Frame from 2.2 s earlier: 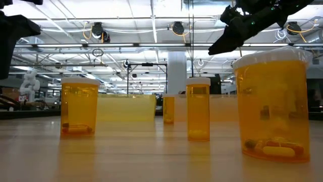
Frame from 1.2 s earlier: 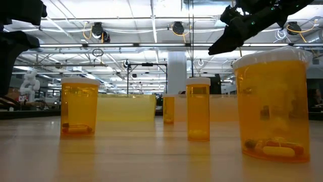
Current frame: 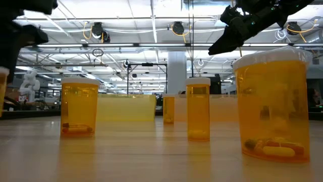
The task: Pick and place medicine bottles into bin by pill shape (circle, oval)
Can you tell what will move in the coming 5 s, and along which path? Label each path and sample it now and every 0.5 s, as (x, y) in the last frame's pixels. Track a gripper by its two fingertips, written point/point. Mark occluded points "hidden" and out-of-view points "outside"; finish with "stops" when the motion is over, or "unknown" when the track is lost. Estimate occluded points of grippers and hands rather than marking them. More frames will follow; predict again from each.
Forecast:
slim amber pill bottle: (1, 92) (69, 69) (112, 54) (126, 66) (121, 97) hidden hidden hidden hidden hidden hidden
robot's left gripper: (8, 83)/outside (79, 62)/(72, 60) (124, 40)/(121, 39) (126, 62)/(126, 62) (122, 93)/(122, 93) (119, 101)/(119, 103) (120, 101)/(121, 103) (124, 84)/(126, 86) (133, 64)/(133, 64) (149, 51)/(150, 50) (167, 60)/(168, 58)
robot's right gripper: (210, 48)/(210, 52) (211, 50)/(211, 53) (214, 52)/(213, 56) (215, 54)/(214, 58) (216, 54)/(214, 57) (216, 54)/(215, 58) (216, 54)/(215, 58) (216, 54)/(215, 58) (217, 42)/(213, 49) (227, 28)/(219, 40) (239, 32)/(229, 43)

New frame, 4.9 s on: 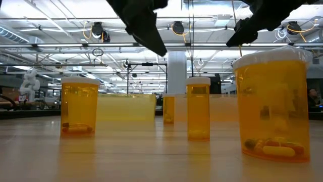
slim amber pill bottle: (169, 109) (169, 109) (169, 109) (168, 106) (167, 103) (158, 81) (147, 54) (142, 80) hidden hidden hidden
robot's left gripper: (164, 56)/(166, 54) (174, 76)/(175, 76) (171, 95)/(171, 97) (171, 100)/(170, 102) (170, 98)/(168, 98) (161, 64)/(160, 63) (148, 50)/(148, 50) (142, 77)/(142, 77) (140, 96)/(141, 98) (137, 101)/(139, 102) (136, 101)/(139, 103)
robot's right gripper: (238, 32)/(228, 43) (241, 35)/(229, 44) (241, 35)/(229, 43) (241, 35)/(229, 43) (241, 35)/(229, 43) (241, 35)/(230, 45) (245, 54)/(234, 62) (245, 54)/(234, 62) (245, 54)/(235, 63) (248, 53)/(237, 62) (248, 53)/(237, 62)

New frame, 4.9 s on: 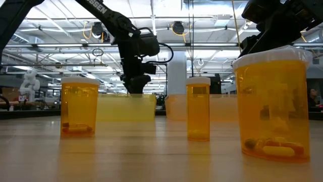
wide amber pill bottle with label: hidden hidden hidden hidden hidden hidden hidden hidden (312, 92) (252, 65) (197, 58)
robot's left gripper: (136, 101)/(139, 103) (136, 98)/(140, 101) (138, 71)/(142, 72) (133, 52)/(135, 52) (131, 53)/(133, 54) (131, 53)/(133, 54) (132, 53)/(134, 54) (135, 51)/(137, 52) stops
robot's right gripper: (248, 53)/(237, 62) (248, 53)/(237, 62) (250, 52)/(238, 62) (285, 32)/(263, 51) outside/(299, 52) outside/(313, 68) outside outside outside/(312, 89) (255, 46)/(243, 53) (198, 49)/(197, 52)

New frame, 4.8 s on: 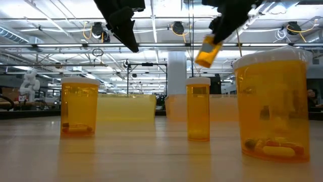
wide amber pill bottle with label: (208, 52) (183, 66) (179, 85) (181, 96) hidden hidden hidden hidden hidden hidden hidden
robot's left gripper: (136, 52)/(137, 52) (126, 52)/(127, 52) (113, 43)/(114, 44) (112, 41)/(114, 42) (114, 39)/(117, 40) (115, 39)/(117, 40) (115, 39)/(117, 40) (115, 39)/(117, 39) (120, 21)/(120, 18) (116, 28)/(114, 24) (164, 47)/(160, 35)
robot's right gripper: (215, 43)/(210, 48) (187, 60)/(188, 63) (181, 86)/(183, 86) (183, 92)/(186, 92) (183, 95)/(186, 96) (183, 97)/(186, 98) (179, 94)/(183, 95) (186, 63)/(188, 67) (212, 36)/(207, 44) (234, 40)/(224, 49) (235, 35)/(224, 45)

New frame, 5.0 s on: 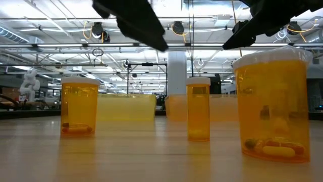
slim amber pill bottle: (198, 109) (198, 109) (198, 109) (198, 109) (198, 109) (171, 95) (145, 82) (118, 68) (113, 94) hidden hidden
robot's left gripper: (166, 50)/(163, 38) (188, 68)/(187, 57) (200, 86)/(201, 83) (203, 96)/(203, 96) (203, 96)/(203, 96) (180, 64)/(178, 62) (142, 39)/(141, 39) (121, 63)/(122, 64) (114, 87)/(116, 89) (111, 94)/(113, 96) (107, 100)/(110, 101)
robot's right gripper: (235, 35)/(224, 45) (236, 37)/(225, 46) (236, 36)/(225, 46) (236, 36)/(225, 46) (236, 37)/(225, 46) (237, 38)/(226, 47) (237, 37)/(226, 47) (237, 37)/(226, 47) (236, 37)/(225, 48) (240, 46)/(228, 54) (238, 44)/(227, 53)

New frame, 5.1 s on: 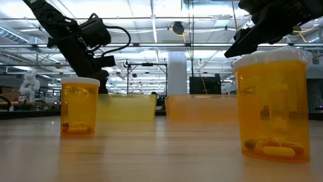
wide amber bottle with oval pills: (79, 107) (79, 107) (79, 107) (79, 107) (79, 107) (79, 107) (79, 107) (79, 107) (79, 107) (86, 97) (94, 87)
robot's left gripper: (108, 102)/(110, 103) (110, 104)/(111, 106) (105, 105)/(108, 107) (107, 99)/(110, 101) (108, 80)/(111, 81) (104, 62)/(107, 60) stops
robot's right gripper: (238, 44)/(227, 53) (238, 44)/(227, 53) (238, 44)/(227, 53) (237, 42)/(226, 52) (216, 16)/(208, 32) (157, 8)/(158, 26) (101, 37)/(107, 54) (80, 58)/(93, 74) (80, 70)/(92, 83) (72, 79)/(83, 89) (77, 85)/(86, 92)

